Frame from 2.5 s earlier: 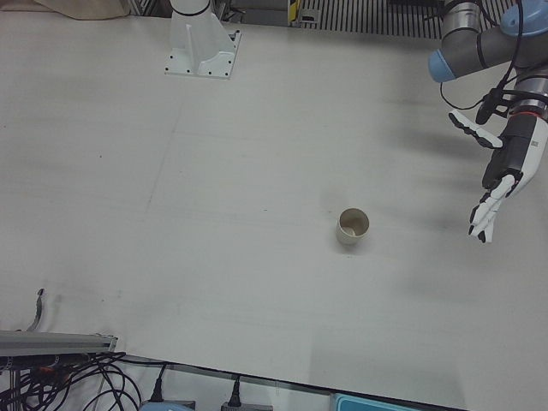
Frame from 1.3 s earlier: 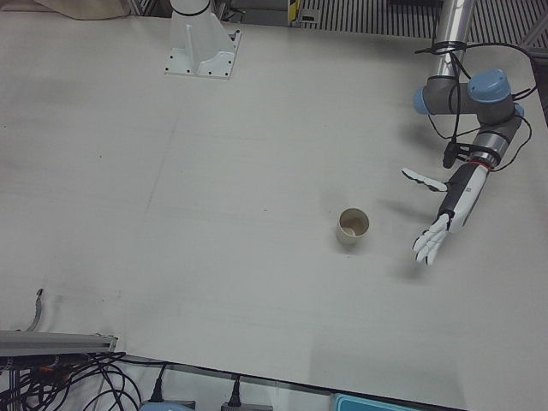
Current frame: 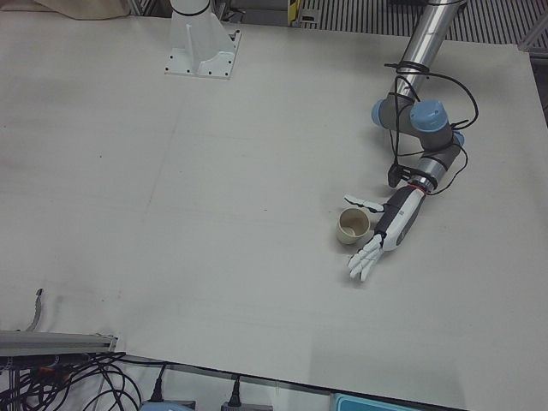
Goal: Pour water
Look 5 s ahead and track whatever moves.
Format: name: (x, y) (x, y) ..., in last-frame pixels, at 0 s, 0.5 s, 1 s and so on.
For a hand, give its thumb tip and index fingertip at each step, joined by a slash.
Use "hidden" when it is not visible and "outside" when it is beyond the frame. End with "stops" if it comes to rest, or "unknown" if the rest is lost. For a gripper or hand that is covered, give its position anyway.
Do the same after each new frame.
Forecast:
beige cup: (352, 226) (351, 225) (350, 224) (347, 222) (337, 217) (336, 216) (334, 215) (332, 213) (330, 211) stops
white five-fingered robot hand: (346, 197)/(349, 265) (342, 199)/(345, 253) (339, 201)/(340, 241) (333, 203)/(334, 230) (321, 206)/(324, 227) (319, 205)/(323, 225) (317, 203)/(322, 224) (315, 202)/(320, 223) (313, 200)/(318, 220) stops

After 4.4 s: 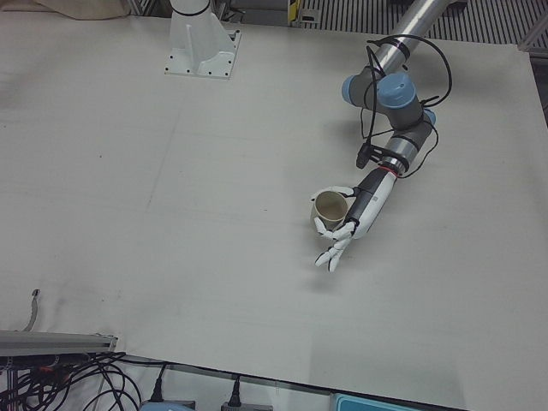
beige cup: (329, 210) (330, 209) (332, 208) (324, 204) (312, 199) (289, 191) (198, 170) (136, 144) (83, 115) (84, 110) (154, 137)
white five-fingered robot hand: (312, 199)/(316, 218) (313, 198)/(317, 218) (314, 197)/(319, 217) (307, 193)/(311, 213) (296, 187)/(298, 208) (275, 179)/(274, 200) (189, 158)/(180, 178) (129, 131)/(115, 150) (77, 103)/(60, 120) (78, 99)/(61, 115) (147, 125)/(134, 143)

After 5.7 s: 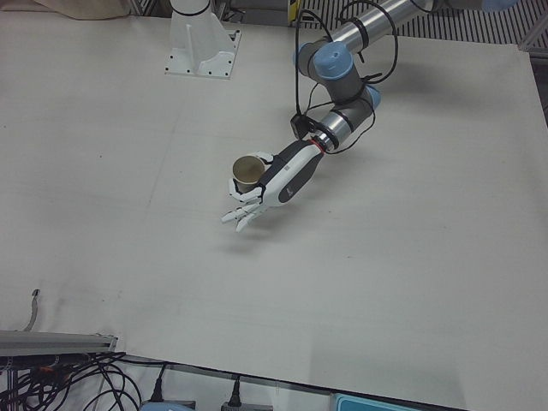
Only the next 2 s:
beige cup: (248, 174) (297, 192) (338, 206) (366, 211) (372, 208)
white five-fingered robot hand: (240, 159)/(231, 181) (288, 178)/(281, 200) (327, 192)/(324, 214) (351, 200)/(353, 219) (360, 176)/(359, 217)

